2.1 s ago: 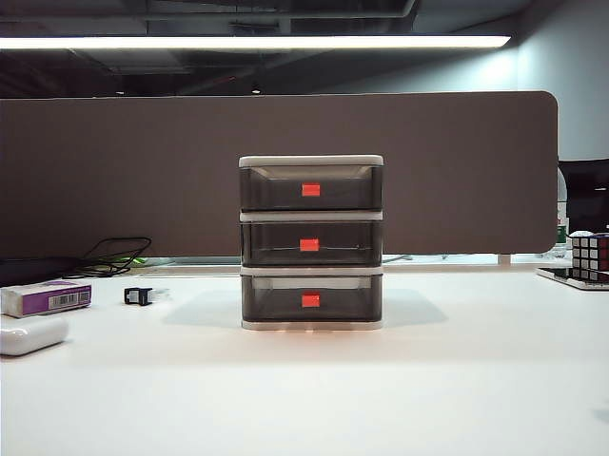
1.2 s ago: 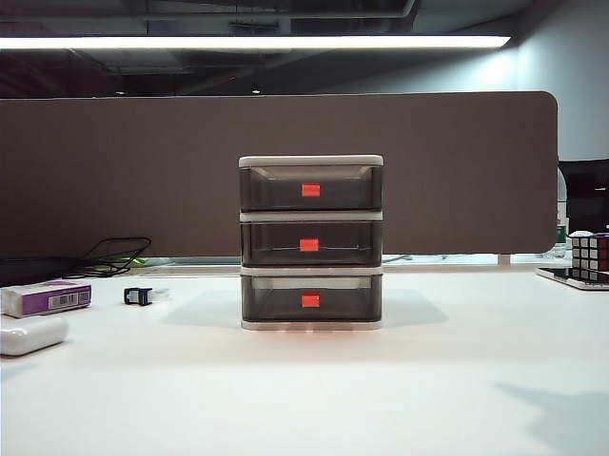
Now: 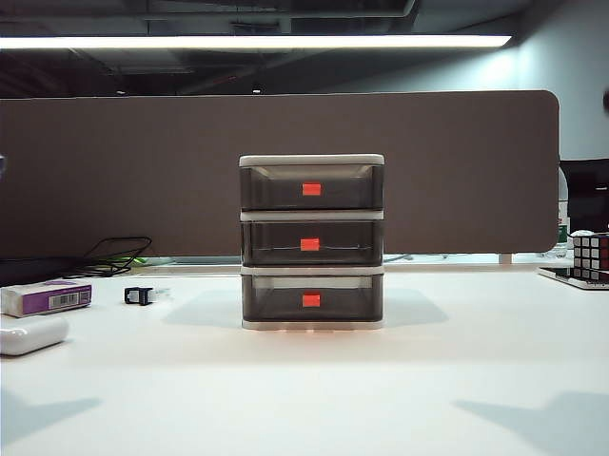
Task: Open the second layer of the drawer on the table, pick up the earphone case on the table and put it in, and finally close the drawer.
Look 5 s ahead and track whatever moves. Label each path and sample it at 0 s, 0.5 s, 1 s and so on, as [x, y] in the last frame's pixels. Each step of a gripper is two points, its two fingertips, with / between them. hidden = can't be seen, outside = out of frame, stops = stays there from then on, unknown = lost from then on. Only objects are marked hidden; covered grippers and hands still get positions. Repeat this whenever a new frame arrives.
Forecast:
white three-tier drawer cabinet: [311, 242] [311, 242] [311, 242] [311, 242] [311, 242] [311, 242] [311, 242] [310, 242] [302, 241] [295, 240] [288, 238]
translucent drawer with red handle: [311, 244] [311, 244] [311, 244] [311, 244] [311, 244] [311, 244] [311, 244] [310, 244] [302, 243] [294, 242] [286, 240]
robot's left gripper: [1, 167]/[1, 167] [50, 175]/[50, 175] [62, 137]/[65, 131] [110, 218]/[133, 194] [238, 225]/[266, 206] [324, 237]/[362, 230] [305, 234]/[343, 229] [271, 259]/[340, 258] [266, 235]/[330, 232] [257, 235]/[312, 232] [253, 246]/[303, 242]
robot's right gripper: [601, 91]/[601, 92] outside outside [483, 38]/[483, 38] [386, 81]/[386, 81] [332, 111]/[332, 111] [314, 135]/[314, 135] [309, 137]/[309, 137] [305, 144]/[305, 144] [303, 153]/[303, 153] [299, 149]/[299, 149]

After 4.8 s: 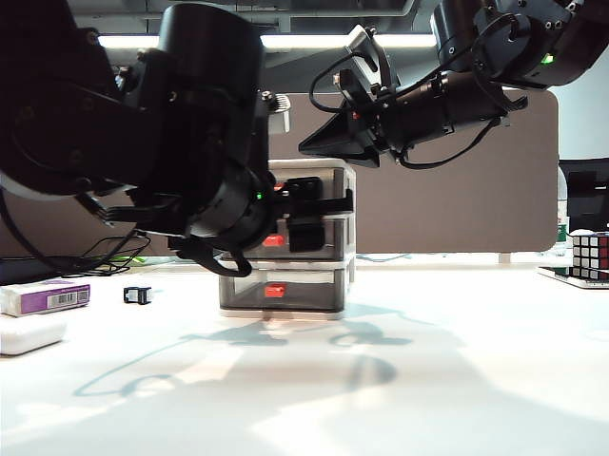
white three-tier drawer cabinet: [287, 238] [288, 238] [288, 238] [288, 238] [288, 238] [288, 238] [288, 238] [280, 239] [260, 239] stops
translucent drawer with red handle: [285, 240] [286, 240] [286, 239] [286, 239] [286, 239] [286, 239] [286, 239] [278, 240] [260, 240] stops
robot's left gripper: [248, 237]/[299, 234] [267, 251]/[317, 247] [265, 246]/[304, 248] [262, 246]/[297, 248] [260, 242]/[293, 243] [270, 242]/[281, 242] [275, 243]/[276, 243] [269, 251]/[271, 251] [257, 257]/[258, 257] stops
robot's right gripper: [299, 150]/[299, 150] [297, 143]/[297, 143] [296, 151]/[296, 151] [298, 153]/[298, 153] [299, 154]/[299, 154] [299, 155]/[299, 155] [300, 156]/[300, 156] [299, 160]/[299, 160] [296, 161]/[296, 161] [253, 140]/[253, 140] [256, 150]/[256, 150]

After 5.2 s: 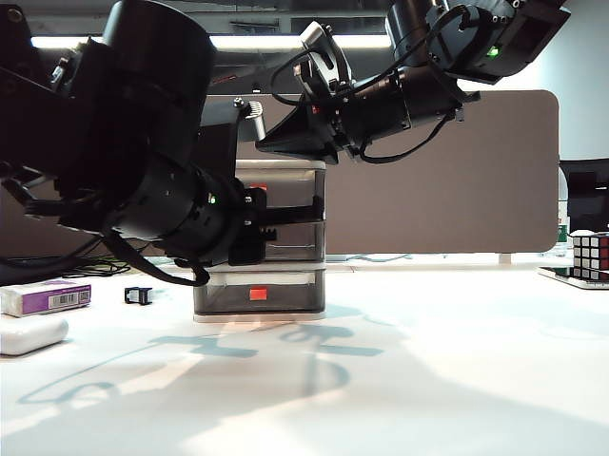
translucent drawer with red handle: [259, 241] [261, 241] [261, 241] [265, 241] [265, 241] [270, 243] [279, 244] [304, 249] [317, 252] stops
robot's left gripper: [263, 256]/[264, 256] [268, 259]/[269, 259] [266, 260]/[267, 260] [268, 259]/[269, 259] [272, 258]/[274, 258] [290, 263]/[291, 263] [310, 268]/[311, 268] [346, 271]/[348, 271] [382, 291]/[383, 291] [382, 308]/[405, 307] [252, 197]/[281, 195]
robot's right gripper: [259, 154]/[259, 154] [260, 155]/[260, 155] [233, 132]/[233, 132] [219, 131]/[219, 131] [214, 143]/[214, 143] stops

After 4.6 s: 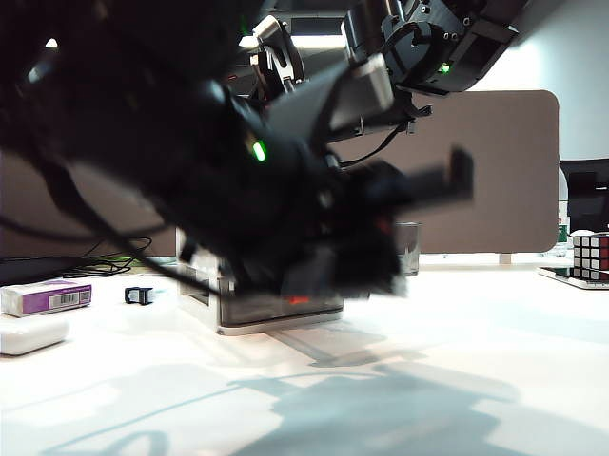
white three-tier drawer cabinet: [261, 242] [261, 242] [261, 242] [261, 242] [261, 242] [263, 242] [265, 242] [267, 242] [279, 241] stops
robot's left gripper: [374, 291]/[406, 288] [159, 121]/[187, 119] outside/[28, 145] outside/[29, 205] outside/[65, 287] outside/[65, 298] [12, 336]/[76, 337] [7, 334]/[72, 338] [15, 334]/[74, 338] [21, 335]/[68, 338] [40, 336]/[67, 338]
robot's right gripper: [209, 144]/[209, 144] [209, 144]/[209, 144] [208, 144]/[208, 144] [208, 144]/[208, 144] [208, 144]/[208, 144] [207, 125]/[207, 125] [208, 72]/[208, 72] [231, 137]/[231, 137] [246, 163]/[246, 163] [240, 158]/[240, 158] [221, 139]/[221, 139]

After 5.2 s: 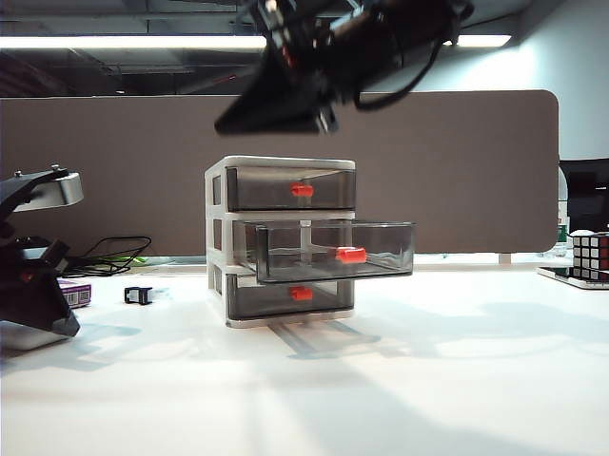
white earphone case: [35, 332] [37, 332] [56, 293] [115, 192] [202, 154] [268, 163] [294, 186] [298, 253] stops
robot's left gripper: [41, 336]/[69, 337] [43, 335]/[70, 336] [66, 308]/[93, 308] [122, 188]/[147, 180] [216, 151]/[240, 140] [297, 167]/[323, 156] [300, 184]/[335, 170] [290, 183]/[333, 169] [275, 111]/[312, 89] [330, 190]/[368, 179] [342, 247]/[374, 244]
robot's right gripper: [221, 121]/[221, 121] [229, 67]/[229, 67] [241, 73]/[241, 73] [242, 74]/[242, 74] [246, 80]/[246, 80] [263, 90]/[263, 90] [261, 101]/[261, 101] [260, 108]/[260, 108] [262, 146]/[262, 146] [260, 146]/[260, 146] [271, 149]/[271, 149]

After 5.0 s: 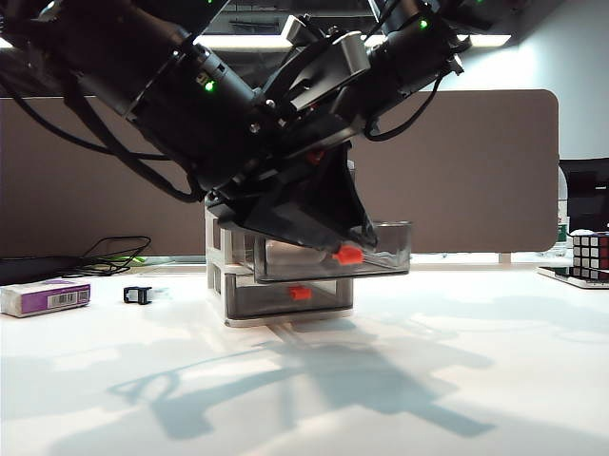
translucent drawer with red handle: [323, 250] [311, 248] [294, 244] [287, 242] [280, 241] [275, 241] stops
white earphone case: [295, 252] [285, 249] [269, 245] [262, 244] [258, 243] stops
robot's left gripper: [343, 248]/[375, 245] [326, 239]/[326, 239] [295, 244]/[295, 244] [285, 257]/[285, 257] [262, 241]/[262, 241] [285, 175]/[285, 175] [97, 17]/[98, 17] [7, 53]/[7, 53] [22, 131]/[23, 131] [17, 118]/[17, 118] outside
robot's right gripper: [271, 149]/[271, 149] [269, 157]/[269, 157] [265, 160]/[265, 160] [264, 159]/[264, 159] [264, 158]/[264, 158] [262, 137]/[262, 137] [318, 23]/[318, 23] [414, 63]/[414, 63] [467, 149]/[467, 149] [506, 213]/[506, 213] [596, 201]/[596, 201]

